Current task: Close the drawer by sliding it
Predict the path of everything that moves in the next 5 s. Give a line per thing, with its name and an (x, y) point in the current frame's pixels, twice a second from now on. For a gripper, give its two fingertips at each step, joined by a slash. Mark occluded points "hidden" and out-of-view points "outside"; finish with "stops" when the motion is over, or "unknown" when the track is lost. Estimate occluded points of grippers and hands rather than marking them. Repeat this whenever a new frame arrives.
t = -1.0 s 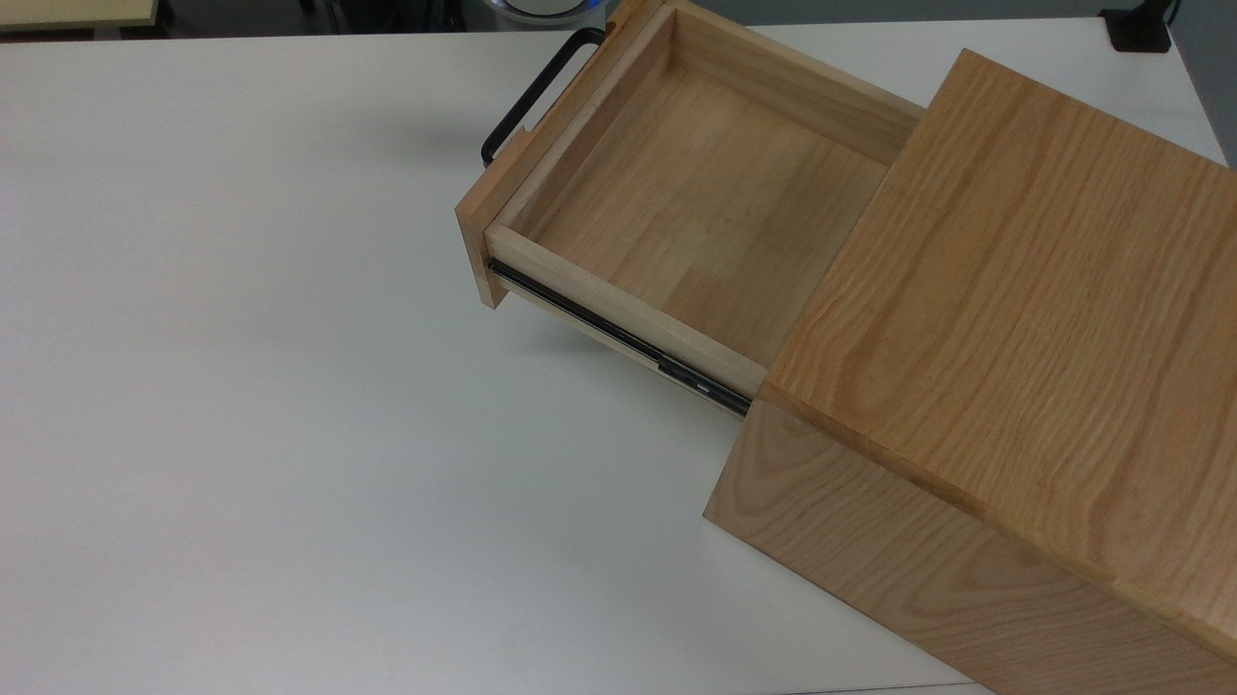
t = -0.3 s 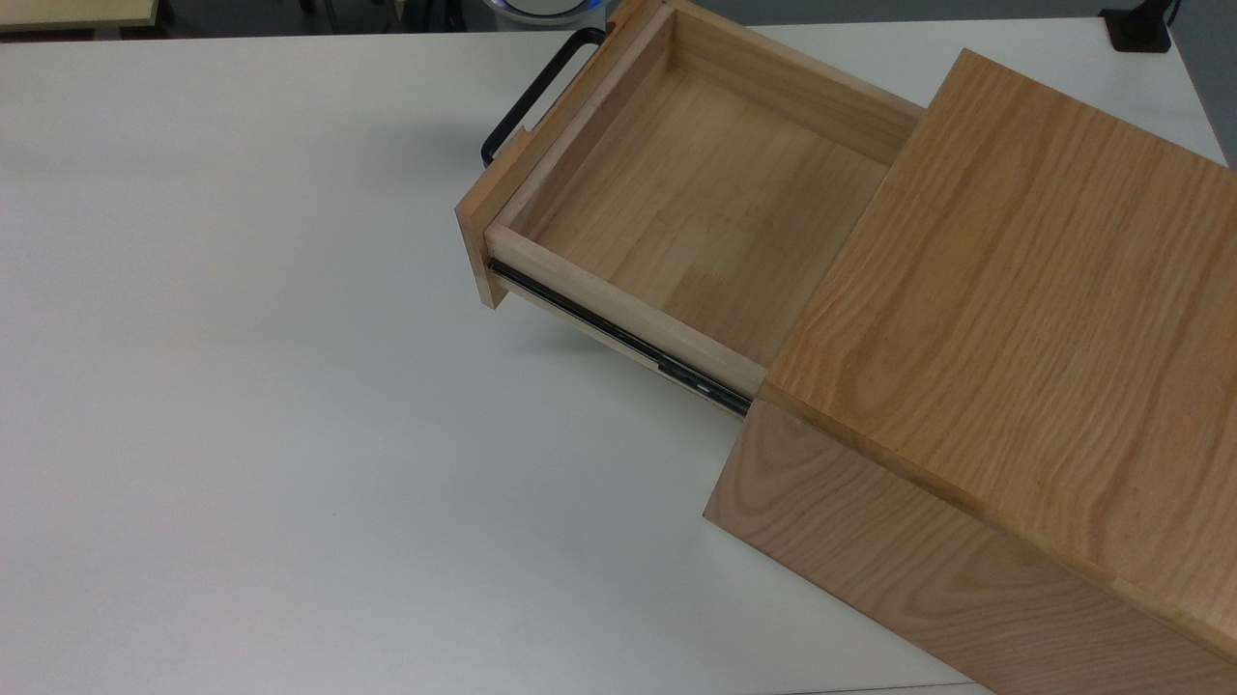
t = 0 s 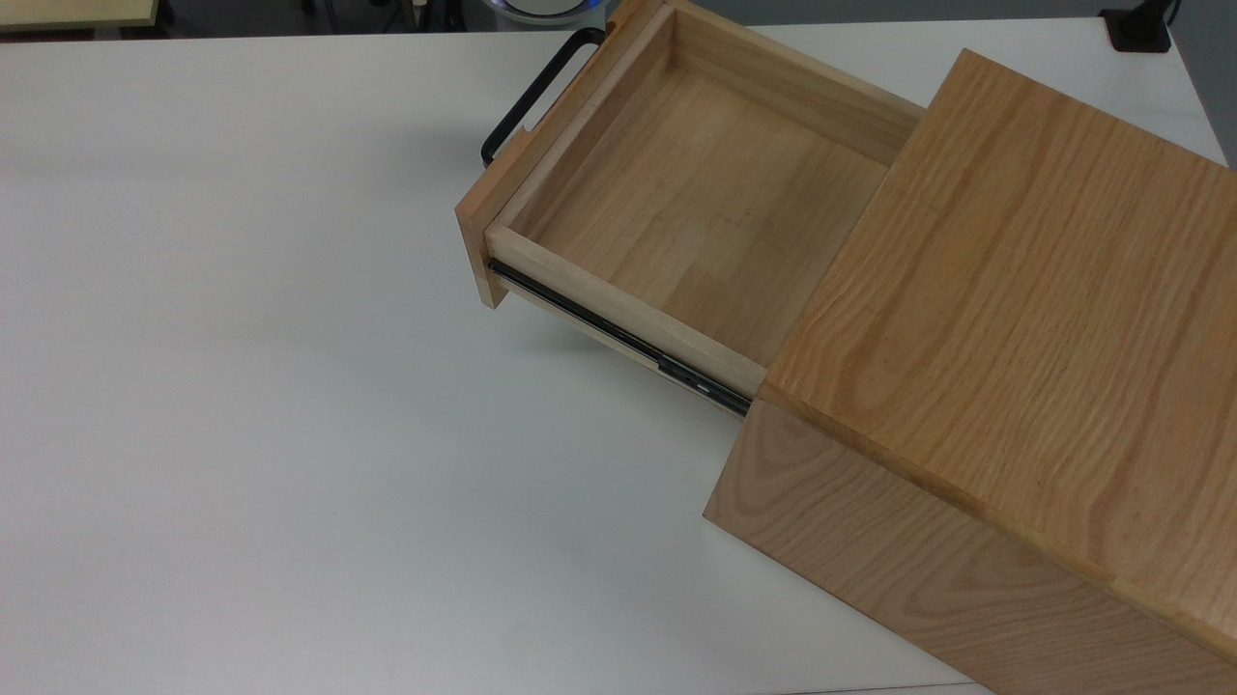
wooden drawer with black handle: (715, 205) (715, 205) (715, 205) (728, 211) (783, 239) (879, 290) (972, 338) (1011, 359) stops
robot gripper: outside (399, 47)/(453, 41) (453, 55)/(462, 49) (508, 87)/(518, 80) (578, 145)/(588, 138) (658, 198)/(668, 190) (732, 261)/(742, 253) (773, 272)/(783, 265) (775, 274)/(785, 266) (634, 167)/(654, 155) (462, 83)/(528, 71)

